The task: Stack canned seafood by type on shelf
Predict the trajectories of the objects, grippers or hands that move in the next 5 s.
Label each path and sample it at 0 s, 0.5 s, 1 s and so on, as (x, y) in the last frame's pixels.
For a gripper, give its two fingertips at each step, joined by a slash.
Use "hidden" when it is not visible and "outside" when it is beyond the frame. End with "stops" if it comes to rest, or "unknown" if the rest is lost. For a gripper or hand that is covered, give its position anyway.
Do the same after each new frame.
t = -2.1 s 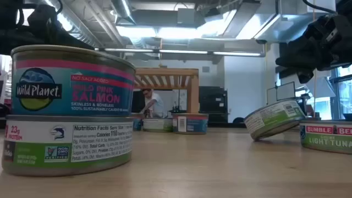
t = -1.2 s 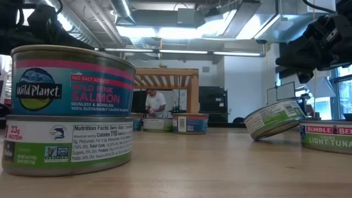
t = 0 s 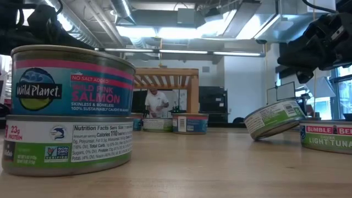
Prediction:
robot's left gripper: (95, 62)/(95, 50) (95, 62)/(95, 50) (95, 62)/(95, 50) (97, 50)/(96, 36) (103, 50)/(102, 36) (109, 46)/(109, 31) (152, 23)/(154, 11) (199, 28)/(206, 23) (220, 49)/(226, 47) (241, 55)/(246, 54) (237, 80)/(238, 80)
robot's right gripper: (279, 62)/(278, 64) (285, 54)/(274, 69) (296, 36)/(275, 49) (292, 43)/(272, 53) (285, 47)/(265, 50) (300, 90)/(274, 86) (328, 108)/(288, 96) (324, 127)/(285, 108) (310, 131)/(276, 111) (305, 128)/(272, 107) (309, 129)/(274, 108)

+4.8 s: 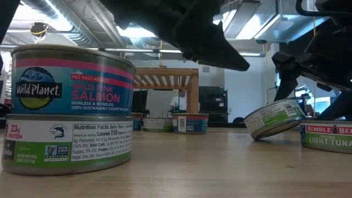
green and white tuna can: (275, 119) (275, 119) (275, 119) (271, 132) (271, 132) (272, 132) (262, 130) (249, 127) (249, 129) (246, 129) (244, 128)
robot's left gripper: (244, 67)/(246, 67) (236, 84)/(236, 84) (242, 101)/(242, 101) (237, 108)/(237, 108) (251, 90)/(252, 90) (253, 113)/(254, 114) (250, 120)/(250, 123) (249, 125)/(249, 126) (250, 122)/(250, 124) (244, 124)/(244, 126) (245, 125)/(245, 125)
robot's right gripper: (309, 129)/(274, 109) (307, 128)/(272, 107) (308, 138)/(273, 116) (301, 137)/(267, 114) (301, 137)/(267, 114) (302, 138)/(268, 115) (302, 137)/(268, 115) (302, 137)/(268, 115) (302, 137)/(268, 115) (302, 137)/(268, 115) (292, 132)/(262, 109)

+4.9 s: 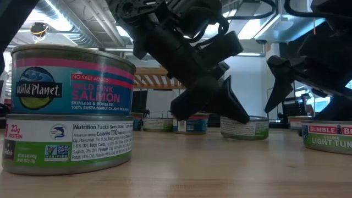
green and white tuna can: (244, 128) (244, 129) (243, 117) (238, 115) (233, 115) (230, 115) (228, 115) (225, 114) (220, 105) (210, 68) (197, 24)
robot's left gripper: (245, 125)/(245, 125) (247, 119)/(247, 119) (240, 127)/(240, 127) (235, 132)/(235, 132) (236, 130)/(236, 130) (238, 127)/(238, 127) (239, 126)/(239, 126) (239, 126)/(239, 126) (241, 109)/(241, 109) (209, 38)/(209, 38) outside
robot's right gripper: (298, 134)/(265, 112) (287, 129)/(260, 106) (281, 126)/(257, 107) (271, 117)/(255, 119) (253, 98)/(248, 112) (238, 96)/(239, 110) (230, 102)/(233, 116) (230, 109)/(232, 116) (227, 102)/(230, 109) (217, 59)/(218, 70) (201, 14)/(202, 25)

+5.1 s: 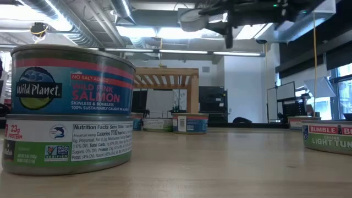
green and white tuna can: (194, 20) (180, 50) (181, 58) (181, 67) (184, 68) (181, 68) (181, 68) (181, 68) (181, 68) (180, 69) hidden
robot's left gripper: outside (183, 20)/(183, 20) (176, 34)/(176, 34) (179, 54)/(179, 54) (178, 63)/(178, 63) (177, 64)/(177, 64) (181, 62)/(181, 62) (185, 59)/(185, 59) (186, 62)/(186, 62) (181, 65)/(181, 65) (177, 68)/(177, 68)
robot's right gripper: (197, 14)/(198, 24) (184, 43)/(185, 52) (182, 54)/(184, 63) (183, 61)/(186, 69) (183, 61)/(187, 71) (182, 59)/(187, 73) (182, 59)/(187, 73) (182, 59)/(187, 73) (182, 59)/(187, 73) (182, 57)/(186, 72) (182, 52)/(185, 68)

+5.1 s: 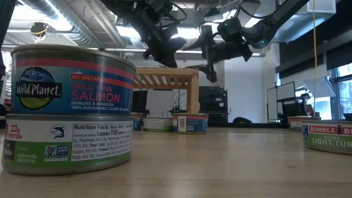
robot's left gripper: (177, 69)/(177, 69) (179, 53)/(179, 53) (179, 42)/(179, 42) (186, 58)/(186, 58) (188, 86)/(187, 87) (190, 101)/(186, 104) (189, 116)/(185, 122) (187, 117)/(185, 120) (186, 118)/(186, 118) (189, 115)/(189, 115) (192, 114)/(191, 114)
robot's right gripper: (183, 50)/(185, 67) (189, 33)/(187, 52) outside/(207, 11) (236, 27)/(234, 39) (249, 51)/(241, 59) (249, 61)/(238, 65) (243, 87)/(233, 84) (239, 109)/(229, 101) (233, 110)/(225, 103) (235, 112)/(224, 101) (223, 119)/(214, 105)

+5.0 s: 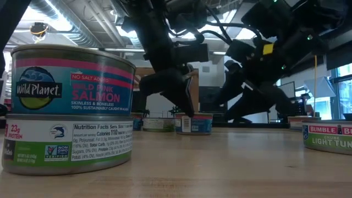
blue and pink salmon can: (194, 124) (194, 123) (200, 113) (202, 113) (202, 112) (202, 113) (201, 114) (198, 114) (195, 123) stops
robot's left gripper: (192, 114)/(191, 114) (193, 112)/(193, 112) (198, 96)/(198, 96) (200, 95)/(200, 95) (203, 93)/(203, 93) (205, 93)/(205, 93) (205, 93)/(205, 93) (205, 93)/(205, 93) (205, 93)/(205, 93) (194, 104)/(192, 106) (191, 108)/(189, 111)
robot's right gripper: (223, 119)/(214, 105) (227, 117)/(217, 99) (229, 118)/(217, 100) (223, 112)/(214, 94) (225, 115)/(214, 96) (220, 125)/(211, 104) (213, 120)/(207, 101) (209, 118)/(206, 109) (208, 116)/(207, 112) (208, 117)/(207, 114) (210, 122)/(204, 105)

